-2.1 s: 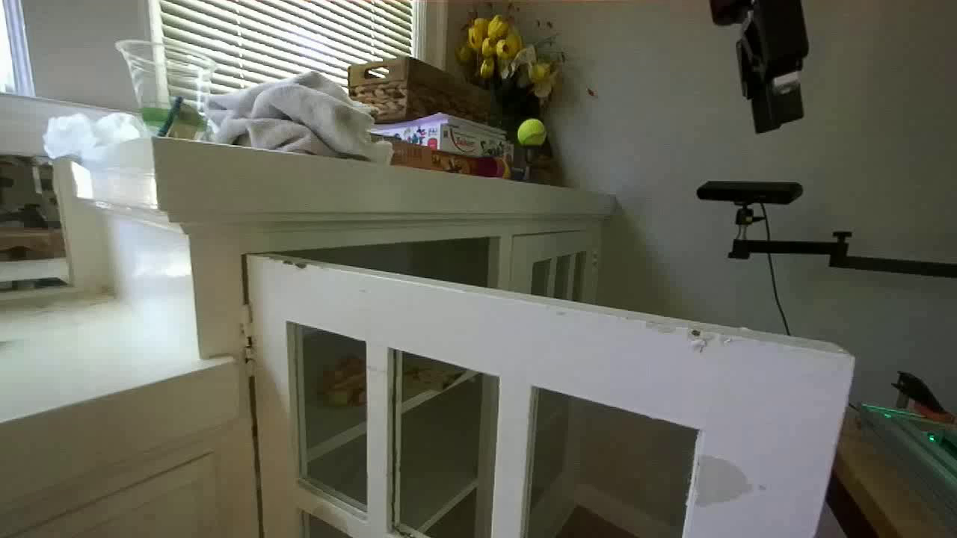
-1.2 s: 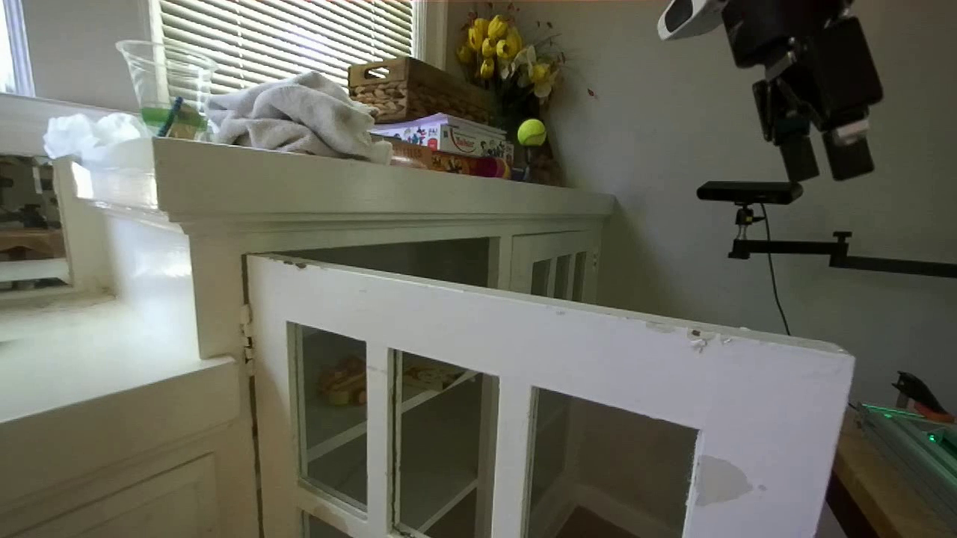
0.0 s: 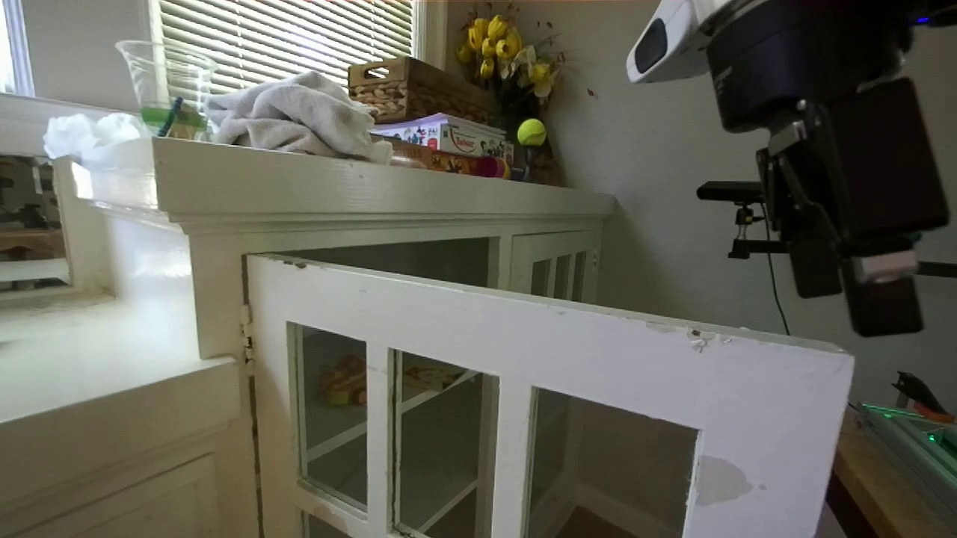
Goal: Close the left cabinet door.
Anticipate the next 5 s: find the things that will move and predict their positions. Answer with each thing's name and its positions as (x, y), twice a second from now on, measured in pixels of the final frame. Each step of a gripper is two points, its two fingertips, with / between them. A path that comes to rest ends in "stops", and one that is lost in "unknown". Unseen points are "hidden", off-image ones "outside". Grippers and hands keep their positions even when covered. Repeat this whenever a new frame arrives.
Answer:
white glass-paned cabinet door: (535, 421) (535, 421) (531, 420) (521, 417) (504, 413) (483, 408) (463, 405) (443, 402) (419, 399) (399, 397) (385, 396)
gripper: (817, 295)/(875, 330) (740, 338)/(766, 385) (683, 313)/(710, 374) (648, 285)/(667, 349) (633, 276)/(637, 328) (620, 270)/(620, 311) (599, 266)/(598, 299) (568, 255)/(562, 285) (539, 246)/(528, 274) (513, 230)/(494, 254) (554, 232)/(529, 253)

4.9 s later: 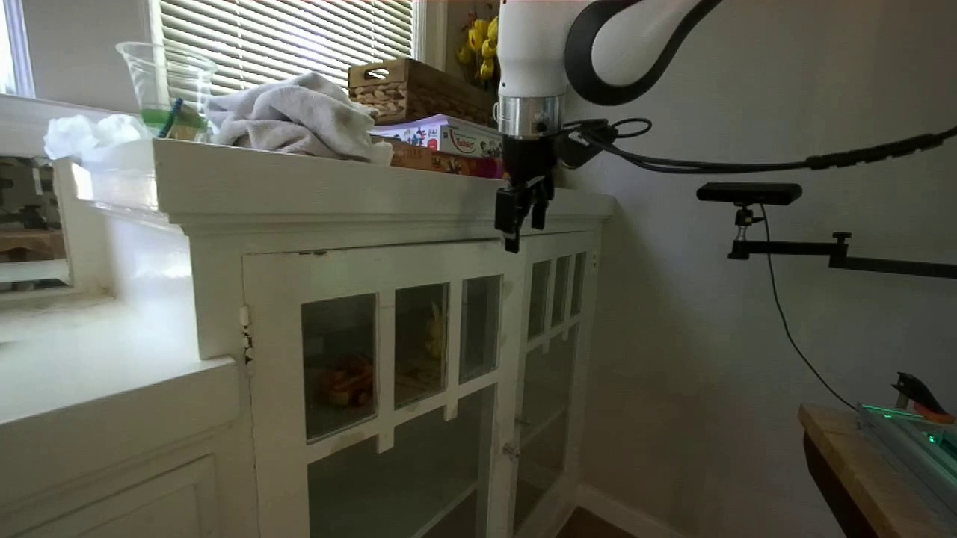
gripper: (536, 227)/(512, 249) (575, 249)/(549, 264) (538, 262)/(515, 273) (500, 255)/(478, 266) (494, 259)/(472, 270) (491, 260)/(470, 272) (488, 260)/(468, 272) (496, 270)/(478, 284) (564, 263)/(549, 279) (643, 221)/(636, 229) (657, 201)/(652, 204)

